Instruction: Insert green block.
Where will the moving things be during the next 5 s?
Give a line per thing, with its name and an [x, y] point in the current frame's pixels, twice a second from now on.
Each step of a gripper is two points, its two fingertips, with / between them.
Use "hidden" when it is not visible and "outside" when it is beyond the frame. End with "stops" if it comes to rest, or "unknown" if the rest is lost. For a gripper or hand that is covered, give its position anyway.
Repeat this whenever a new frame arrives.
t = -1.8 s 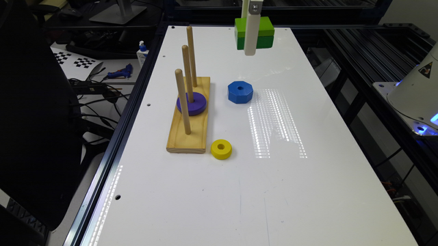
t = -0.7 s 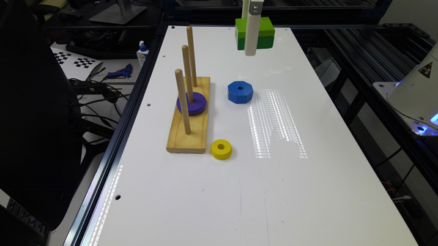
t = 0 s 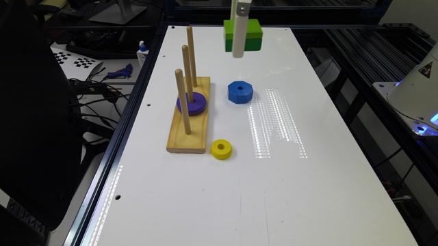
green block: [243, 35] [222, 37] [198, 40] [183, 41] [179, 44] [178, 52] [178, 57] [178, 58] [178, 59] [176, 59] [171, 60]
robot gripper: [237, 56]/[233, 40] [216, 58]/[214, 42] [192, 61]/[193, 45] [177, 62]/[181, 46] [173, 65]/[178, 49] [173, 72]/[178, 55] [173, 77]/[179, 60] [173, 79]/[179, 61] [173, 80]/[179, 62] [170, 81]/[177, 63] [165, 82]/[172, 64]

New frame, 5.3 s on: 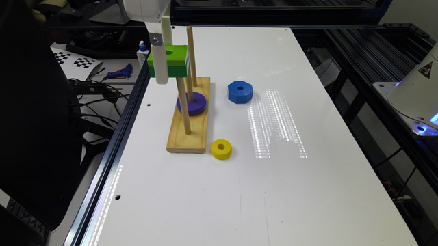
green block: [168, 61] [170, 59] [171, 59] [172, 59] [174, 59] [181, 59] [181, 59] [180, 59] [179, 59] [178, 59] [177, 63]
robot gripper: [162, 83]/[170, 64] [164, 81]/[171, 63] [165, 81]/[172, 63] [166, 81]/[173, 63] [170, 81]/[176, 63] [176, 82]/[181, 63] [177, 82]/[182, 63] [175, 82]/[181, 63] [174, 82]/[180, 63] [173, 82]/[179, 63] [172, 85]/[178, 67]

